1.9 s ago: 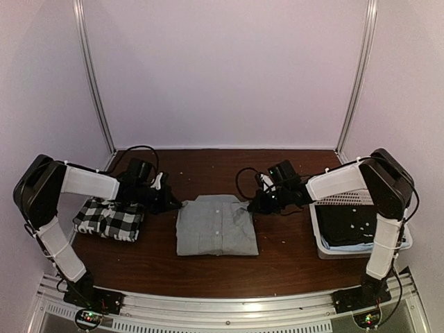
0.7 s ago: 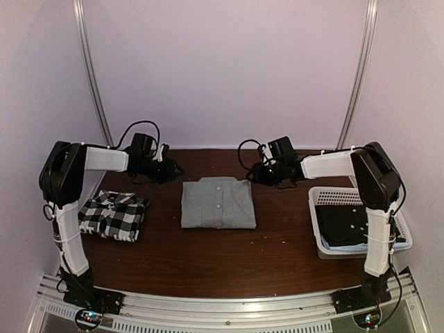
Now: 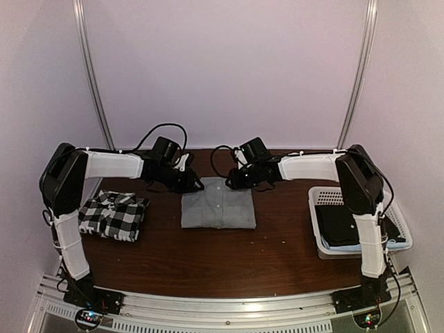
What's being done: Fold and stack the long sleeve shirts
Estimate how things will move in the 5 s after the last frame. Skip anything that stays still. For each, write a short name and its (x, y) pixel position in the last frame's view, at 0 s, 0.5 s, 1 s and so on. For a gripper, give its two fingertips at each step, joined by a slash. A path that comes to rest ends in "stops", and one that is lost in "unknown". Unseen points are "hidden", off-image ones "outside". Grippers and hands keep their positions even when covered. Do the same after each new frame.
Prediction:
robot's left gripper: (198, 189)/(203, 188) (204, 183)/(208, 182) (196, 172)/(201, 171) (205, 210)/(210, 209) (205, 217)/(210, 215) (200, 218)/(205, 217) (196, 222)/(201, 221) (192, 222)/(197, 221) (179, 206)/(188, 203) (183, 205)/(192, 202) (187, 203)/(195, 200)
robot's right gripper: (228, 183)/(234, 183) (235, 184)/(241, 184) (237, 182)/(244, 182) (225, 192)/(233, 191) (221, 214)/(229, 212) (224, 219)/(232, 217) (227, 223)/(236, 221) (242, 228)/(250, 226) (242, 228)/(251, 226) (246, 209)/(255, 208) (251, 198)/(261, 198)

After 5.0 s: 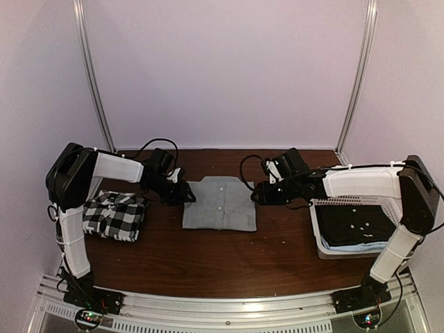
grey button-up shirt: (219, 204) (222, 205) (214, 210) (198, 208) (182, 185) (182, 182) (195, 188) (218, 198) (224, 205) stops
robot's left gripper: (186, 203)/(195, 200) (196, 203)/(196, 203) (190, 199)/(190, 199) (173, 193)/(173, 193) (179, 160)/(179, 160) (190, 163)/(190, 162) (200, 163)/(200, 163) (252, 192)/(263, 187) (207, 176)/(217, 170) (189, 196)/(200, 191) (197, 204)/(201, 203)
robot's right gripper: (251, 198)/(261, 198) (248, 201)/(258, 201) (240, 203)/(249, 203) (215, 211)/(221, 211) (195, 205)/(200, 205) (185, 203)/(190, 204) (204, 194)/(209, 195) (263, 173)/(272, 175) (255, 198)/(265, 198) (251, 207)/(262, 208) (250, 209)/(256, 209)

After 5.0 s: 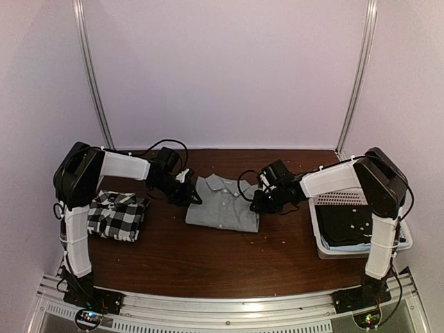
grey button-up shirt: (223, 205) (219, 210) stops
robot's left gripper: (198, 204)/(201, 203) (188, 203)/(190, 202) (175, 215)/(183, 213) (179, 190)/(185, 189) (179, 194)/(186, 193) (186, 191)/(187, 191) (189, 189)/(189, 189) (190, 191)/(190, 191) (183, 190)/(190, 189) (174, 180)/(183, 178) (169, 188)/(177, 186)
robot's right gripper: (250, 208)/(256, 209) (240, 204)/(240, 204) (250, 205)/(256, 205) (232, 192)/(239, 192) (239, 192)/(247, 193) (238, 195)/(243, 196) (242, 188)/(242, 188) (245, 189)/(246, 189) (251, 193)/(256, 194) (243, 190)/(251, 190) (245, 202)/(254, 202)

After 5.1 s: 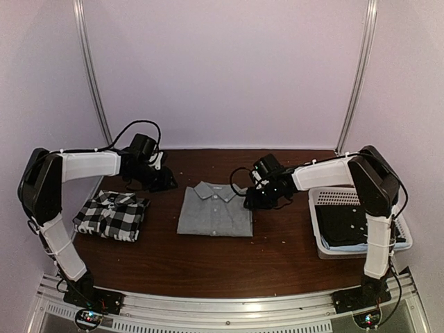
grey button-up shirt: (216, 211) (216, 211) (243, 199) (251, 195) stops
black and white plaid shirt: (112, 216) (112, 216) (112, 216) (112, 216) (112, 215) (117, 213) (146, 206) (155, 204) (159, 203) stops
robot's left gripper: (168, 188)/(177, 186) (163, 186)/(172, 185) (154, 198)/(163, 196) (136, 208)/(148, 206) (137, 215)/(145, 214) (144, 211)/(144, 211) (178, 203)/(179, 203) (189, 197)/(193, 196) (202, 183)/(212, 179) (213, 195)/(223, 192) (218, 194)/(224, 193)
robot's right gripper: (245, 205)/(254, 206) (249, 205)/(249, 205) (271, 188)/(271, 188) (279, 186)/(279, 186) stops

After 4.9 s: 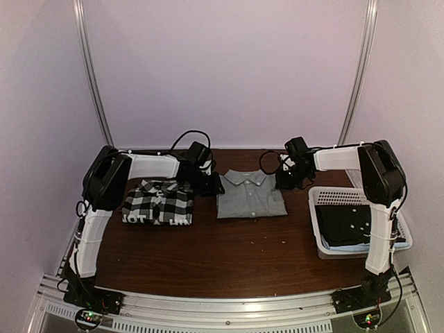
grey button-up shirt: (251, 195) (250, 195) (242, 187) (213, 189) (162, 190) (157, 196) stops
robot's left gripper: (218, 194)/(224, 192) (221, 193)/(222, 193) (219, 176)/(219, 176) (190, 176)/(190, 176) (144, 176)/(144, 176) (134, 184)/(134, 183) (131, 194)/(131, 194) (131, 188)/(131, 188) (115, 185)/(129, 182) (141, 178)/(158, 175) (185, 205)/(204, 207)
robot's right gripper: (277, 187)/(277, 187) (275, 187)/(275, 187) (268, 179)/(268, 179) (235, 175)/(235, 175) (185, 178)/(185, 178) (179, 184)/(179, 184) (186, 190)/(186, 190) (190, 189)/(191, 190) (190, 194)/(210, 195) (205, 155)/(229, 155) (243, 135)/(269, 137)

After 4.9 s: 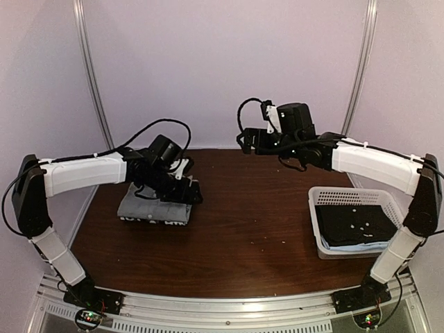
grey button-up shirt: (157, 198) (157, 198) (151, 193) (134, 184) (120, 178) (117, 177) stops
black and white plaid shirt: (157, 203) (157, 202) (151, 197) (135, 188) (121, 182) (118, 181) stops
robot's left gripper: (182, 199)/(201, 201) (186, 225)/(206, 225) (180, 224)/(200, 221) (160, 203)/(178, 197) (142, 199)/(159, 195) (139, 198)/(156, 194) (164, 172)/(183, 170) (182, 143)/(200, 144) (179, 136)/(196, 137) (183, 136)/(200, 139) (184, 135)/(201, 138)
robot's right gripper: (238, 139)/(263, 140) (255, 137)/(280, 139) (255, 140)/(280, 141) (257, 148)/(282, 148) (258, 149)/(284, 149) (259, 151)/(284, 150) (257, 154)/(282, 154) (260, 148)/(285, 151) (270, 139)/(294, 145) (274, 141)/(299, 148) (278, 142)/(303, 150)

